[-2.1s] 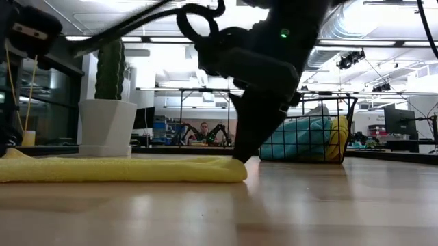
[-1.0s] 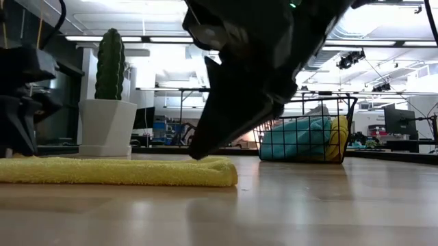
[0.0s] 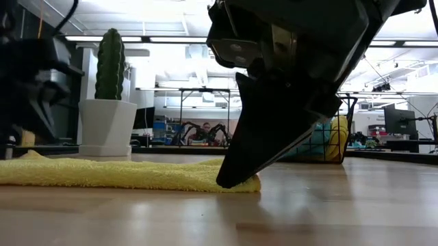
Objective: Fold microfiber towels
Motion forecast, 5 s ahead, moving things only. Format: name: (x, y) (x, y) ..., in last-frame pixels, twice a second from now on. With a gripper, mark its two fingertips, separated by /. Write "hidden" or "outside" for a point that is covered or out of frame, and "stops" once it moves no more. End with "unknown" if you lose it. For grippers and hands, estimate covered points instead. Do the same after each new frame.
robot's left gripper: (52, 135)/(52, 135) (26, 146)/(26, 146) (38, 159)/(38, 159) (46, 141)/(46, 141) outside outside outside outside outside outside outside
robot's right gripper: (228, 192)/(228, 192) (226, 192)/(226, 192) (235, 197)/(235, 197) (233, 185)/(233, 185) (207, 92)/(207, 92) (207, 77)/(207, 77) (208, 73)/(208, 73) (198, 70)/(198, 70) (197, 68)/(197, 68) (192, 81)/(192, 81) (223, 140)/(220, 145)

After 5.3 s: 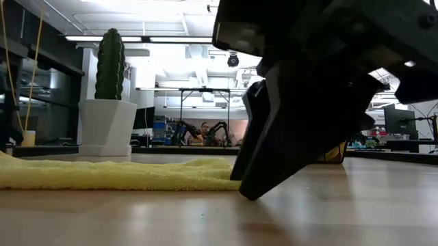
yellow microfiber towel: (115, 174) (117, 174) (120, 165) (111, 142) (109, 147) (110, 155) (110, 160) (111, 165) stops
robot's left gripper: outside outside outside outside outside outside (26, 72)/(5, 76) (65, 57)/(53, 51) (106, 15)/(99, 7) outside outside
robot's right gripper: (246, 199)/(236, 187) (255, 204)/(254, 201) (242, 154)/(242, 154) (220, 106)/(220, 106) (221, 126)/(221, 126) (216, 135)/(217, 135) (228, 134)/(236, 123) (309, 131)/(315, 116) (259, 65)/(268, 80) (226, 5)/(235, 27) outside

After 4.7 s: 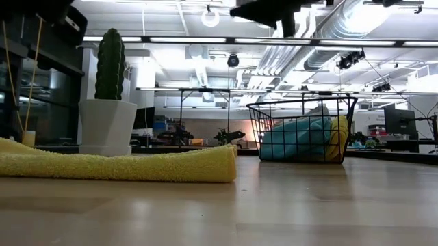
yellow microfiber towel: (111, 165) (111, 165) (111, 165) (111, 165) (111, 165) (111, 165) (111, 165) (111, 165) (134, 164) (191, 161) (236, 158)
robot's right gripper: outside/(231, 16) outside outside outside outside outside (166, 9)/(184, 34) (230, 122)/(265, 138) (200, 156)/(235, 176) (238, 190)/(246, 192) (342, 148)/(343, 148)

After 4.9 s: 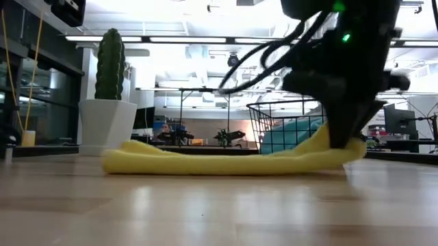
yellow microfiber towel: (236, 159) (233, 157) (221, 152) (198, 142) (170, 139) (157, 145) (153, 146) (151, 146) (150, 148) (150, 153) (154, 155)
robot's left gripper: outside (89, 39)/(88, 39) (117, 117)/(117, 117) (121, 156)/(121, 156) (120, 157)/(120, 157) (121, 157)/(121, 157) (121, 157)/(121, 157) (116, 134)/(116, 134) (123, 93)/(123, 93) (127, 95)/(127, 95) (137, 142)/(137, 142)
robot's right gripper: (336, 157)/(336, 157) (324, 138)/(325, 138) (312, 127)/(312, 127) (236, 81)/(236, 82) (168, 92)/(169, 92) (138, 114)/(138, 115) (127, 110)/(139, 120) (116, 71)/(142, 94) (150, 90)/(174, 104) (188, 132)/(189, 133) (197, 153)/(198, 153)

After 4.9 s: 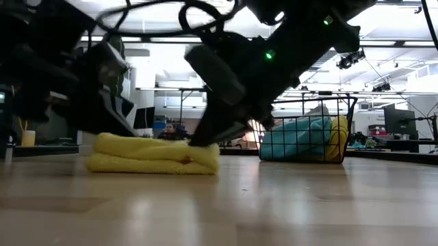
yellow microfiber towel: (153, 155) (156, 154) (157, 154) (158, 158) (156, 160) (154, 159) (155, 156) (157, 152) (187, 150) (213, 130) (238, 110)
robot's left gripper: (139, 131)/(139, 131) (139, 150)/(139, 150) (144, 105)/(144, 105) (140, 139)/(140, 139) (131, 159)/(131, 159) (124, 139)/(124, 139) (117, 87)/(117, 87) (114, 74)/(114, 74) (108, 53)/(108, 53) (109, 35)/(109, 35) (107, 41)/(107, 41)
robot's right gripper: (188, 144)/(188, 144) (205, 143)/(205, 143) (192, 138)/(192, 138) (184, 133)/(184, 133) (192, 144)/(192, 144) (217, 97)/(218, 98) (209, 141)/(237, 158) (179, 157)/(212, 179) (225, 149)/(227, 150) (243, 91)/(243, 91) (238, 85)/(238, 85)

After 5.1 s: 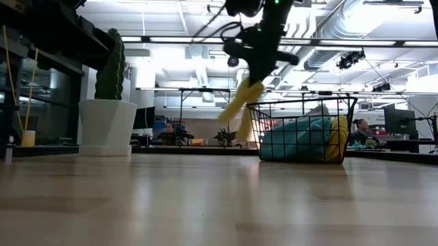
yellow microfiber towel: (244, 106) (275, 113) (297, 120) (302, 124) stops
robot's left gripper: (105, 44)/(105, 44) (105, 46)/(105, 46) (105, 46)/(105, 46) (105, 46)/(105, 46) (107, 47)/(107, 47) outside outside (97, 4)/(97, 4) (107, 14)/(107, 14) (112, 28)/(112, 28) (109, 42)/(109, 42)
robot's right gripper: (248, 89)/(248, 89) (294, 84)/(294, 84) (311, 117)/(311, 117) (318, 124)/(324, 122) (324, 93)/(340, 88) (272, 50)/(284, 61) outside (243, 20)/(243, 20) (242, 18)/(242, 18) (241, 18)/(241, 18) (241, 23)/(241, 23)

